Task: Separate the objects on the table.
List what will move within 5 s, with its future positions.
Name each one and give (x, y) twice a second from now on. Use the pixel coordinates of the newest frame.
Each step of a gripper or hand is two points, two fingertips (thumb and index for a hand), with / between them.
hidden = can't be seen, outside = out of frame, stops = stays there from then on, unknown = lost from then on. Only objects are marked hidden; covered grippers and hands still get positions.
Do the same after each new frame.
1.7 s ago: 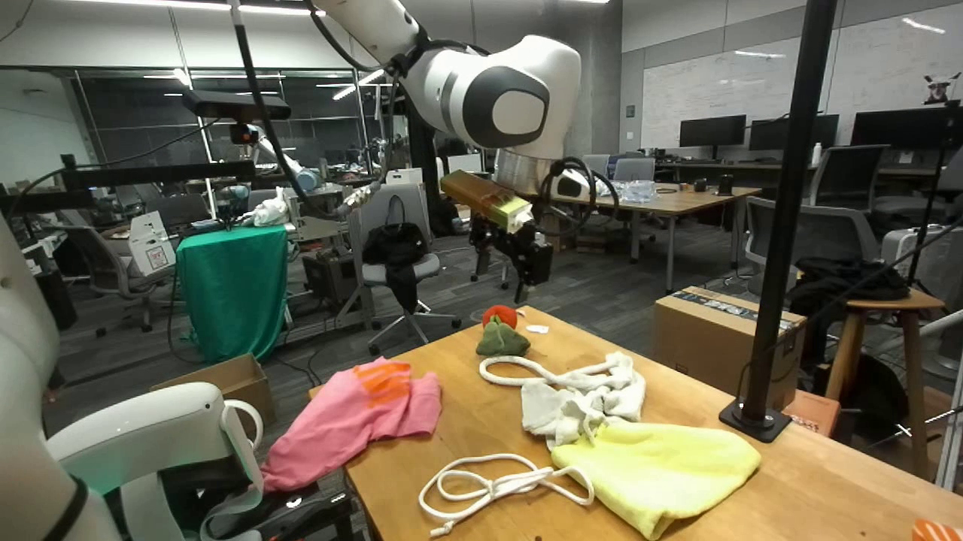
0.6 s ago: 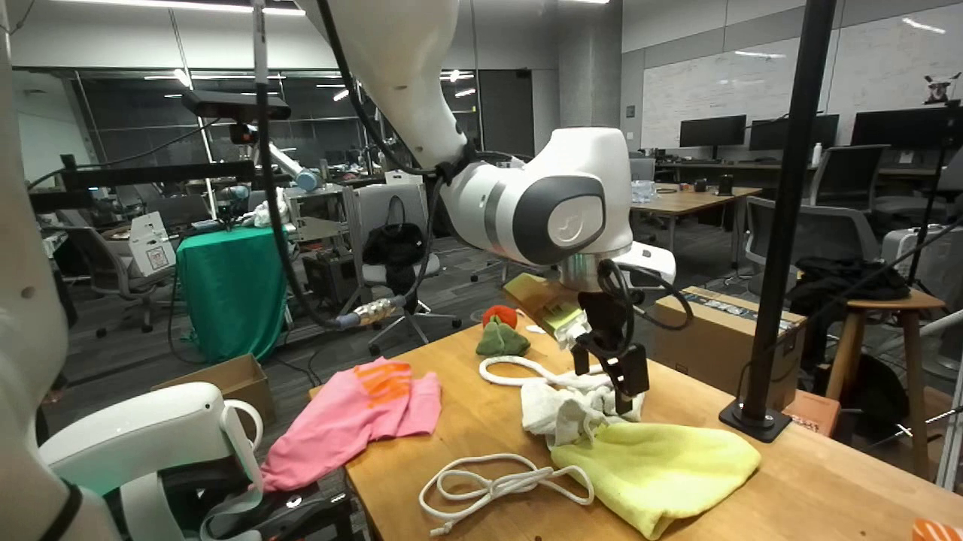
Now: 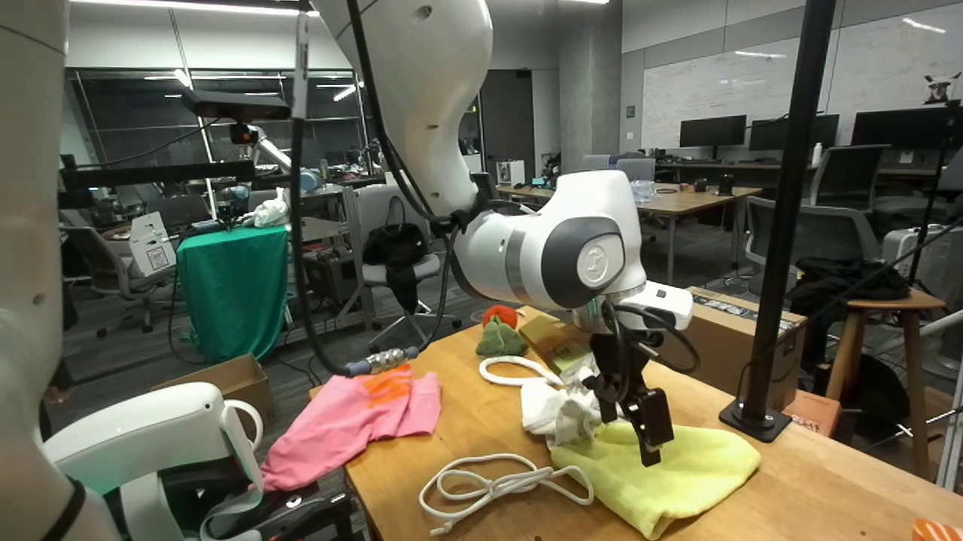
yellow cloth: (658, 470) (658, 470) (658, 470) (659, 473) (683, 488) (734, 515) (752, 529) hidden hidden hidden hidden
gripper: (650, 460)/(610, 422) (636, 467)/(601, 429) (630, 486)/(598, 444) (629, 511)/(602, 463) (651, 534)/(623, 482) outside/(680, 536) outside outside outside outside outside

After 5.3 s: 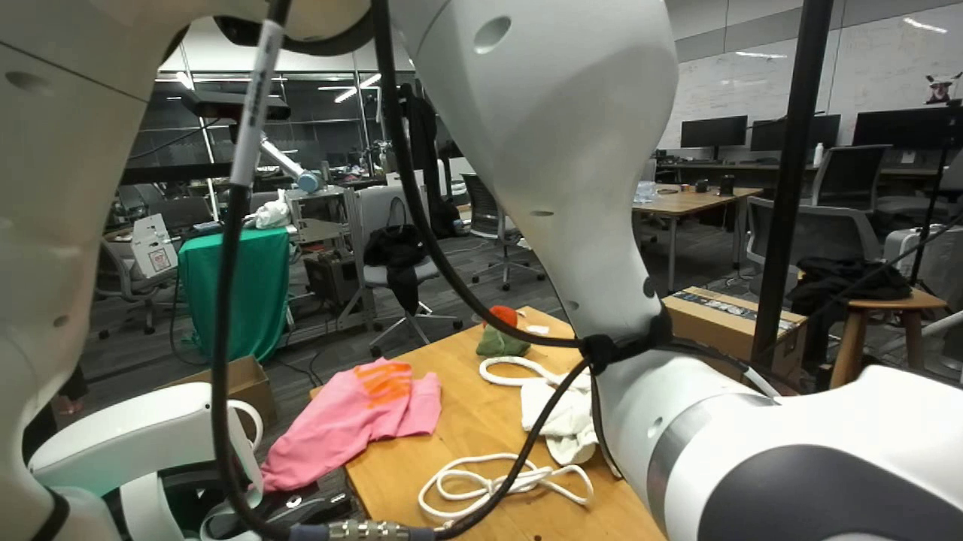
gripper: outside outside outside outside (864, 514)/(803, 444) (694, 414)/(655, 378) (621, 392)/(583, 363) (590, 398)/(544, 373) (575, 395)/(524, 376) (589, 394)/(541, 377) (597, 420)/(549, 402)

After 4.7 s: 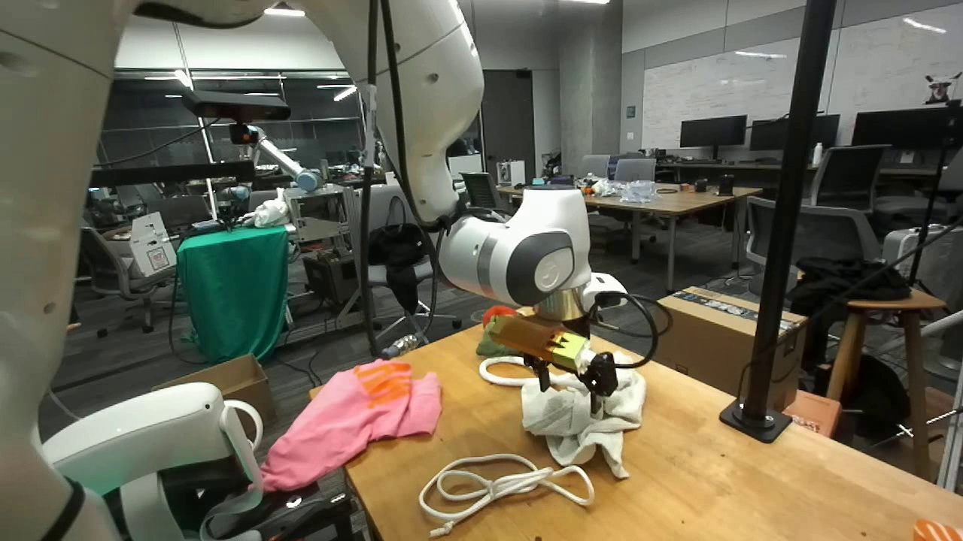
white towel: (585, 413) (585, 415) (585, 416) (601, 421) (630, 431) (654, 452) (670, 470) (672, 472) (669, 469) stops
human hand: outside outside outside (57, 347)/(74, 355) outside outside outside outside outside outside (60, 284)/(83, 287)
gripper: (594, 408)/(547, 389) (596, 426)/(549, 407) (605, 440)/(557, 421) (641, 445)/(591, 429) (683, 455)/(629, 440) (714, 484)/(654, 465) (734, 517)/(669, 492) (725, 519)/(662, 493) (709, 486)/(650, 464) (708, 437)/(650, 421) (638, 407)/(590, 394)

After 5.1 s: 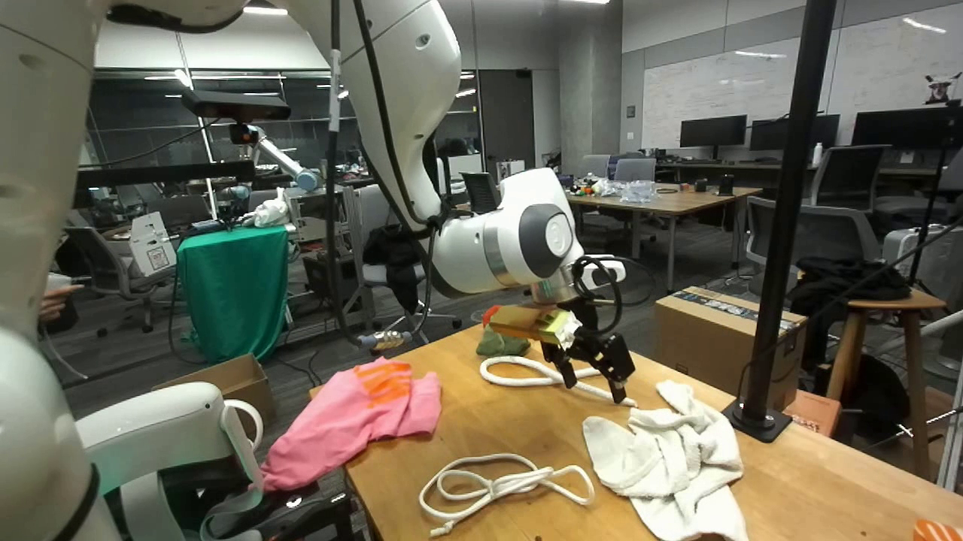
human hand: (60, 284)/(83, 287) (90, 278)/(114, 280) (101, 281)/(123, 284) (117, 279)/(140, 281) (128, 285)/(150, 287) (127, 296)/(148, 298) (119, 307)/(141, 310) (100, 314)/(122, 317) (82, 314)/(104, 318) (75, 303)/(94, 307) (74, 292)/(90, 295)
gripper: (620, 399)/(574, 386) (569, 368)/(531, 357) (544, 366)/(508, 355) (523, 367)/(489, 356) (511, 368)/(479, 356) (516, 373)/(486, 359) (522, 387)/(495, 371) (531, 398)/(505, 379) (530, 408)/(505, 387) (531, 418)/(506, 396) (527, 418)/(501, 395)

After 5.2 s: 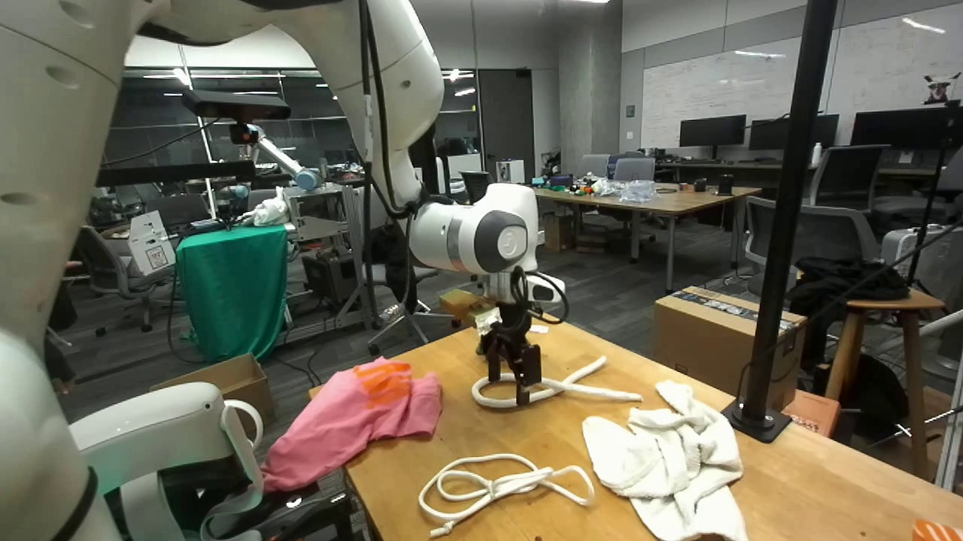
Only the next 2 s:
gripper: (523, 402)/(495, 381) (524, 331)/(489, 318) (540, 244)/(498, 227) (558, 189)/(505, 165) (554, 204)/(493, 172)

